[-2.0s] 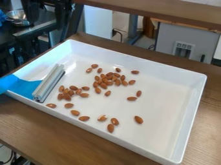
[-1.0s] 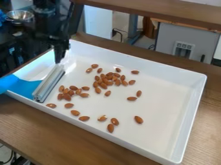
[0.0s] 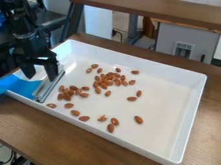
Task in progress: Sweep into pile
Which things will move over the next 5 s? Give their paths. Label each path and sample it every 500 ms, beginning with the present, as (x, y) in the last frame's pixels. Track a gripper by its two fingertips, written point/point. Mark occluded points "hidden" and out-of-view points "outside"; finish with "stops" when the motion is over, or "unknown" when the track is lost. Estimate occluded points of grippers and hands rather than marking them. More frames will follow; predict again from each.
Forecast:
silver aluminum bar: (49, 83) (49, 83) (49, 83) (69, 86) (91, 86) (119, 85) (149, 86) (157, 83) (170, 70) (123, 57) (84, 71)
brown almonds: (98, 92) (98, 92) (98, 92) (102, 92) (107, 94) (120, 96) (135, 97) (142, 97) (149, 99) stops
black robot gripper: (30, 79)/(52, 81) (35, 85)/(55, 89) (40, 88)/(52, 92) (61, 90)/(75, 94) (84, 91)/(97, 94) (112, 92)/(125, 93) (142, 93)/(156, 94) (150, 90)/(165, 88) (163, 79)/(180, 77) (115, 62)/(130, 63) (77, 74)/(88, 79)

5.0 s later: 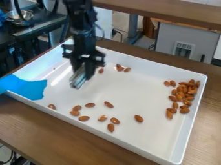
silver aluminum bar: (84, 71) (74, 79) (64, 83) (72, 88) (81, 92) (93, 97) (115, 102) (136, 107) (145, 108) (133, 101) (98, 86)
brown almonds: (149, 99) (149, 99) (149, 99) (149, 99) (150, 99) (151, 99) (156, 101) (161, 102) (165, 103) stops
black robot gripper: (77, 74)/(88, 79) (65, 80)/(74, 87) (54, 84)/(61, 92) (63, 90)/(71, 97) (71, 95)/(81, 102) (83, 101)/(94, 107) (105, 108)/(118, 112) (128, 114)/(142, 116) (137, 115)/(152, 116) (127, 108)/(142, 108) (91, 92)/(105, 93)

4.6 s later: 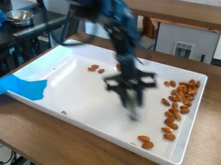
silver aluminum bar: (131, 100) (90, 82) (69, 71) (77, 70) (97, 73) (114, 76) (139, 85) (147, 86) (107, 65) (75, 74) (80, 85)
brown almonds: (166, 103) (166, 103) (166, 103) (166, 102) (166, 102) (168, 103) (171, 104) (173, 105) stops
black robot gripper: (125, 107)/(139, 106) (83, 88)/(96, 90) (61, 77)/(73, 80) (70, 76)/(82, 79) (89, 77)/(102, 81) (106, 82)/(118, 86) (131, 90)/(143, 94) (138, 91)/(151, 95) (100, 68)/(112, 73) (67, 74)/(75, 81) (70, 86)/(80, 93)

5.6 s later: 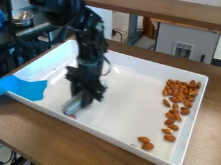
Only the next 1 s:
silver aluminum bar: (85, 98) (103, 108) (118, 118)
black robot gripper: (75, 101)/(85, 108) (91, 111)/(103, 118) (107, 123)/(120, 130)

